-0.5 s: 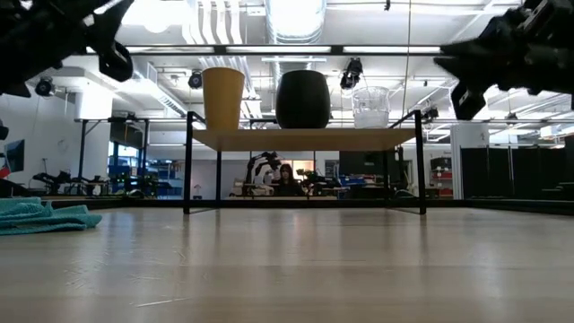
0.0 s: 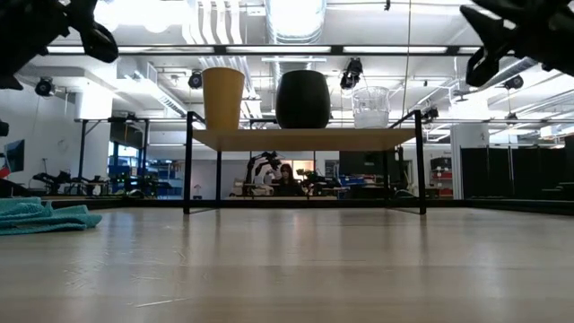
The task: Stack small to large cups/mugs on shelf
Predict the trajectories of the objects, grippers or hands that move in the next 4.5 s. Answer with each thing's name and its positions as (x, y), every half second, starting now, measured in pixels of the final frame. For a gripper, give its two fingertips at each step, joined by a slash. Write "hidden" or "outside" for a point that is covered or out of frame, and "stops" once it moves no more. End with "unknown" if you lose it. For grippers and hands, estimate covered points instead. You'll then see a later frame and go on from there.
robot's right gripper: (452, 9)/(446, 17) outside outside/(461, 0) (447, 74)/(442, 82) stops

